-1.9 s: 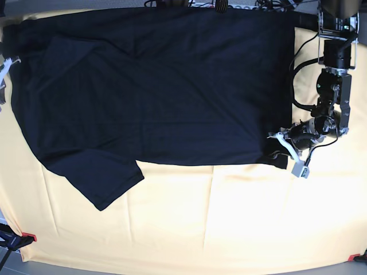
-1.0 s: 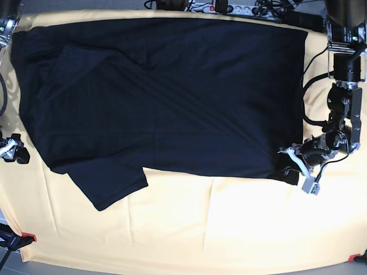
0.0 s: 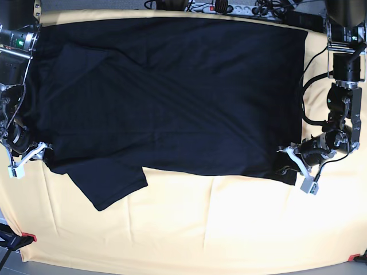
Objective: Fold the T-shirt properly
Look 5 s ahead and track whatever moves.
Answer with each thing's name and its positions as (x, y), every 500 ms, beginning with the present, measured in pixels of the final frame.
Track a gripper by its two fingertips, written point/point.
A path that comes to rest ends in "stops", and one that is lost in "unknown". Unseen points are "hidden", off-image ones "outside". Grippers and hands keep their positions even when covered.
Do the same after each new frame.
dark navy T-shirt: (158, 100) (158, 100) (158, 100) (159, 95) (161, 89) (153, 75) (151, 68) (151, 67) (151, 67) (153, 66) (154, 65)
robot's left gripper: (273, 173)/(272, 173) (271, 173)/(271, 172) (262, 167)/(262, 167) (285, 168)/(284, 168) (286, 155)/(286, 154) (280, 118)/(279, 118) (282, 93)/(282, 93) (286, 99)/(279, 83) (286, 99)/(279, 84) (286, 99)/(279, 84) (284, 104)/(277, 88)
robot's right gripper: (55, 162)/(42, 161) (54, 162)/(52, 162) (50, 168)/(49, 168) (38, 153)/(36, 153) (39, 142)/(37, 143) (34, 118)/(32, 119) (30, 107)/(28, 108) (36, 116)/(23, 124) (64, 133)/(49, 136) (86, 131)/(75, 132) (84, 137)/(83, 137)

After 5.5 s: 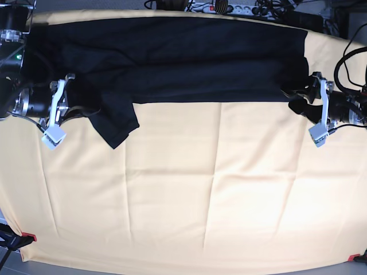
robot's left gripper: (284, 104)/(276, 89) (284, 104)/(276, 89) (284, 104)/(276, 89) (293, 115)/(286, 99) (324, 131)/(313, 121) (324, 84)/(314, 80) (323, 84)/(313, 80) (323, 83)/(313, 80) (321, 78)/(309, 78) (301, 77)/(290, 76) (286, 74)/(277, 71)
robot's right gripper: (99, 113)/(99, 114) (101, 64)/(101, 65) (88, 49)/(87, 50) (83, 43)/(77, 57) (73, 70)/(72, 71) (68, 76)/(67, 77) (34, 92)/(33, 93) (36, 89)/(23, 97) stops

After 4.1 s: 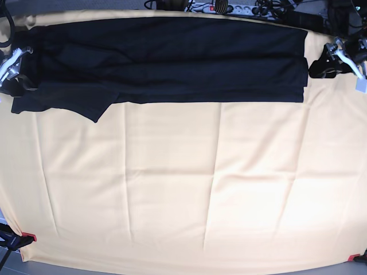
dark navy T-shirt: (156, 62) (156, 62) (156, 62) (178, 70) (197, 77) (182, 75) (167, 73) (160, 73) stops
robot's left gripper: (320, 79)/(309, 78) (299, 78)/(288, 76) (285, 74)/(279, 72) (308, 98)/(307, 98) (335, 108)/(333, 108) (313, 106)/(312, 105) (247, 92)/(246, 91) (235, 100)/(225, 85) (288, 123)/(288, 123) (269, 107)/(269, 107) (230, 76)/(230, 75)

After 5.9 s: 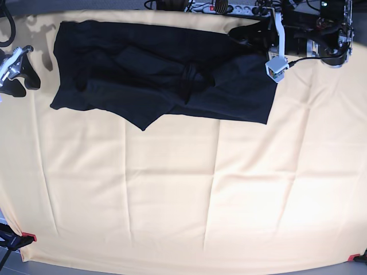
robot's left gripper: (226, 37)/(226, 36) (238, 59)/(238, 59) (236, 73)/(236, 72) (222, 64)/(222, 63) (244, 80)/(243, 80) (241, 79)/(241, 79) stops
robot's right gripper: (40, 88)/(27, 96) (44, 86)/(31, 93) (45, 87)/(32, 94) (45, 87)/(32, 94) (35, 89)/(17, 95) (44, 74)/(30, 71) (69, 71)/(59, 70) (89, 65)/(80, 67) (58, 67)/(48, 68) (50, 71)/(38, 71) (76, 66)/(65, 68)

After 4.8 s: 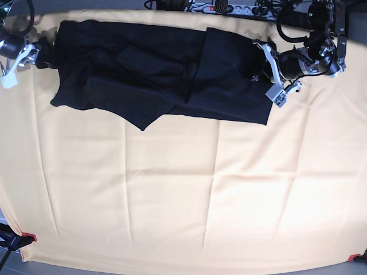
dark navy T-shirt: (161, 73) (161, 73) (162, 72) (162, 73) (158, 76) (139, 82) (142, 85) (164, 84) (177, 81) (179, 79) (179, 78)
robot's left gripper: (241, 79)/(240, 79) (240, 78)/(240, 78) (240, 78)/(240, 78) (241, 82)/(241, 82) (297, 121)/(293, 120) (300, 122)/(296, 120) stops
robot's right gripper: (60, 68)/(49, 69) (80, 65)/(69, 67) (89, 64)/(79, 67) (89, 64)/(88, 64) (79, 77)/(78, 78) (45, 92)/(44, 92) (81, 100)/(79, 102) (149, 84)/(147, 87) (205, 69)/(204, 72) (243, 54)/(226, 90) (229, 24)/(215, 58)

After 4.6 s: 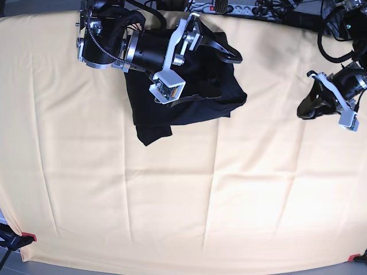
dark navy T-shirt: (179, 78) (179, 78) (179, 78) (179, 78) (179, 78) (183, 79) (187, 80) stops
robot's left gripper: (299, 119)/(295, 117) (299, 119)/(295, 117) (297, 119)/(294, 118) (297, 119)/(294, 117) (297, 119)/(294, 117) (297, 119)/(294, 117) (297, 119)/(294, 117) (300, 119)/(296, 117) (296, 115)/(296, 115) (229, 61)/(229, 61) (209, 39)/(209, 39)
robot's right gripper: (241, 55)/(224, 91) (229, 18)/(216, 53) (221, 39)/(202, 69) (203, 50)/(189, 71) (197, 48)/(187, 65) (206, 59)/(205, 62) (220, 62)/(218, 64) (244, 45)/(229, 78) (213, 86)/(209, 95) (177, 108)/(176, 109) (158, 148)/(157, 149)

